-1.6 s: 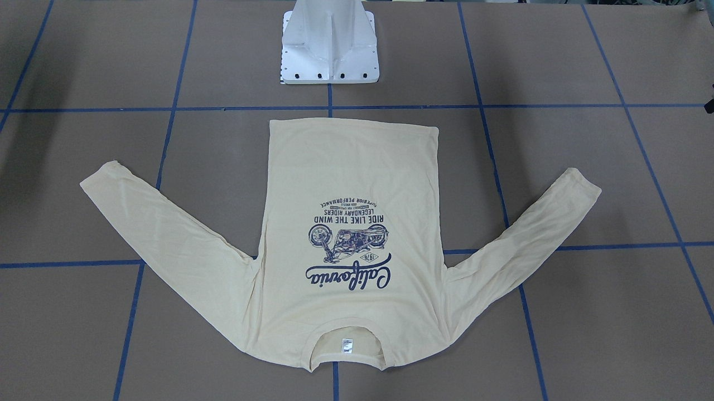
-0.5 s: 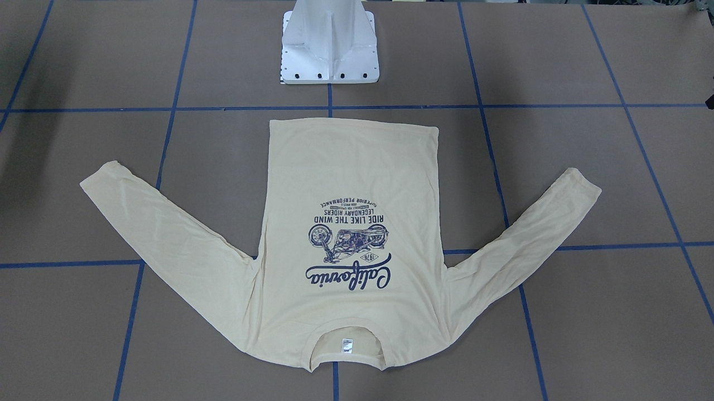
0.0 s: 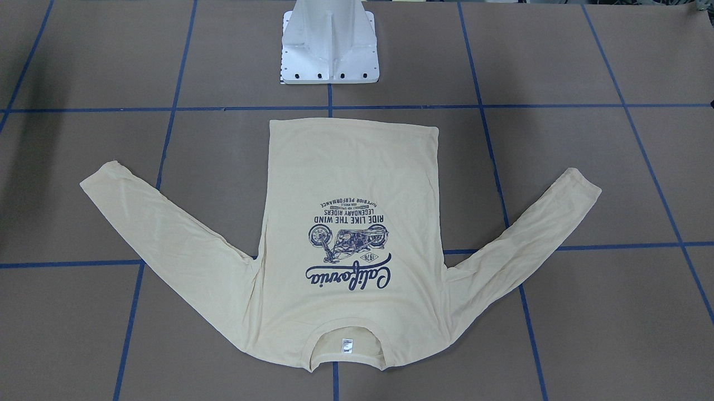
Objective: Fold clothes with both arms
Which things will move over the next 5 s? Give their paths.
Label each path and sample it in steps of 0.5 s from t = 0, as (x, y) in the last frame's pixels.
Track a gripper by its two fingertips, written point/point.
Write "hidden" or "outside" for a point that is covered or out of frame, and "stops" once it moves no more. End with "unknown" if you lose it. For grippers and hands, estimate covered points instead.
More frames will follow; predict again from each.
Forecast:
robot's right gripper: outside outside outside outside (54, 165)/(10, 166) (100, 176)/(64, 176) (97, 182)/(71, 183) (95, 185)/(74, 185) (96, 185)/(77, 186) (93, 186)/(78, 186) (87, 187)/(86, 187)

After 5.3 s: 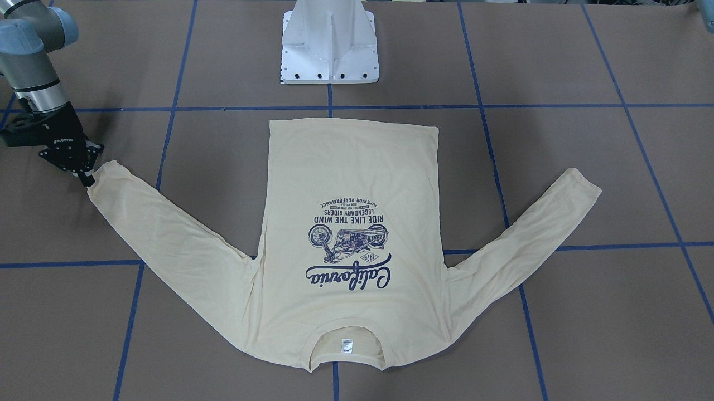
cream long-sleeve printed shirt: (345, 252) (346, 252) (352, 252) (359, 253) (365, 253) (371, 252) stops
robot's left gripper: outside outside outside outside outside outside outside outside outside/(666, 163) (677, 186)/(633, 176) (630, 194)/(599, 190)
robot's right gripper: (92, 184)/(92, 184) (99, 186)/(99, 186) (171, 212)/(170, 212) (282, 237)/(281, 237) (393, 269)/(392, 269) (447, 264)/(446, 264) (487, 251)/(467, 249) (494, 227)/(438, 219) (380, 229)/(323, 224) (220, 204)/(161, 208) (149, 179)/(90, 186)

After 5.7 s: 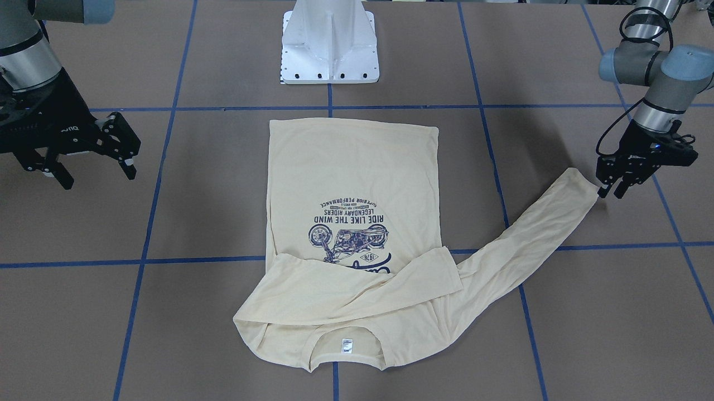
cream long-sleeve printed shirt: (371, 252) (371, 252) (371, 252) (371, 252) (371, 252) (371, 252) (369, 252) (363, 253) (358, 252) stops
robot's left gripper: (616, 197)/(600, 197) (609, 197)/(594, 196) (602, 195)/(588, 194) (598, 194)/(587, 193) (593, 194)/(591, 193) (581, 188)/(581, 188) (547, 197)/(546, 197) (479, 206)/(478, 206) (395, 244)/(394, 244) (323, 273)/(322, 273) (294, 283)/(293, 284)

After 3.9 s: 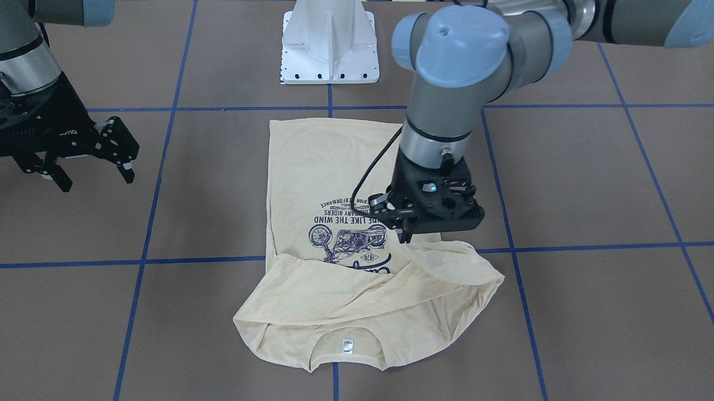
robot's left gripper: (405, 238)/(403, 238) (330, 270)/(329, 270) (298, 282)/(296, 282) (284, 274)/(254, 281) (345, 225)/(296, 222) (447, 157)/(401, 143) (468, 138)/(425, 125) (462, 135)/(425, 126) (455, 139)/(421, 132) (450, 143)/(422, 138) (441, 136)/(417, 132)
robot's right gripper: (130, 180)/(72, 188) (130, 180)/(72, 188) (131, 182)/(73, 189) (133, 183)/(75, 191) (151, 178)/(96, 184) (211, 154)/(162, 157) (258, 126)/(215, 132) (259, 124)/(217, 127) stops

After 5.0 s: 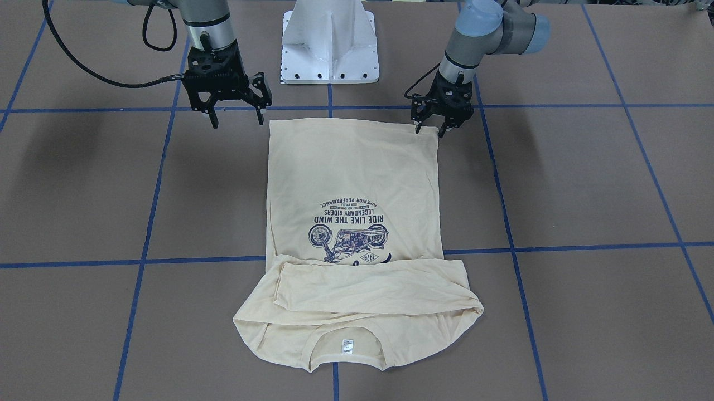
cream long-sleeve printed shirt: (355, 250) (355, 249) (355, 248) (355, 246) (355, 246) (355, 246) (355, 246) (355, 246) (354, 244) (354, 242) (345, 193)
robot's left gripper: (440, 136)/(417, 131) (435, 135)/(419, 132) (429, 125)/(428, 125) (427, 113)/(426, 113) (428, 113)/(427, 113) (428, 113)/(427, 113) (428, 113)/(427, 113) (428, 113)/(427, 113) (428, 113)/(427, 113) (425, 109)/(424, 109) (419, 68)/(418, 68)
robot's right gripper: (260, 123)/(219, 127) (261, 123)/(220, 126) (264, 122)/(223, 125) (280, 112)/(244, 111) (281, 111)/(258, 109) (274, 121)/(260, 120) (281, 128)/(267, 127) (281, 127)/(269, 127) (277, 127)/(273, 127) (275, 125)/(274, 125) (252, 90)/(251, 90)

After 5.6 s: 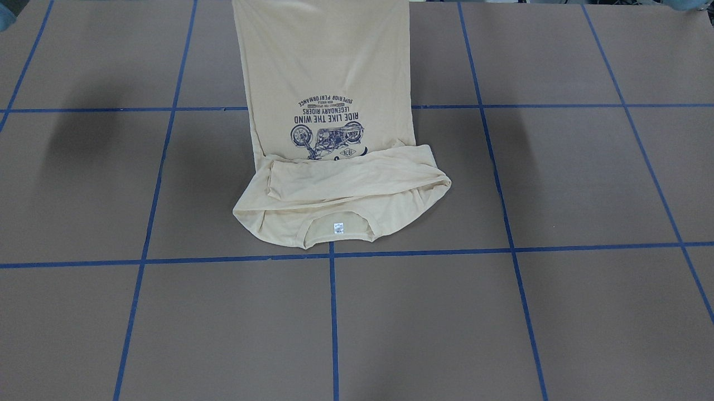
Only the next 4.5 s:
cream long-sleeve printed shirt: (332, 120) (335, 140) (338, 159) (340, 178) stops
robot's left gripper: outside (400, 21)/(398, 21) (406, 94)/(405, 94) (419, 129)/(418, 129) (425, 175)/(424, 175) (429, 196)/(428, 196) (430, 197)/(429, 197) (433, 198)/(432, 198) (440, 196)/(423, 194) (461, 168)/(422, 161)
robot's right gripper: outside (239, 44)/(238, 44) (257, 120)/(256, 120) (262, 160)/(260, 160) (262, 193)/(261, 193) (261, 208)/(260, 208) (258, 212)/(257, 212) (256, 215)/(254, 215) (264, 215)/(236, 214) (243, 208)/(198, 211)

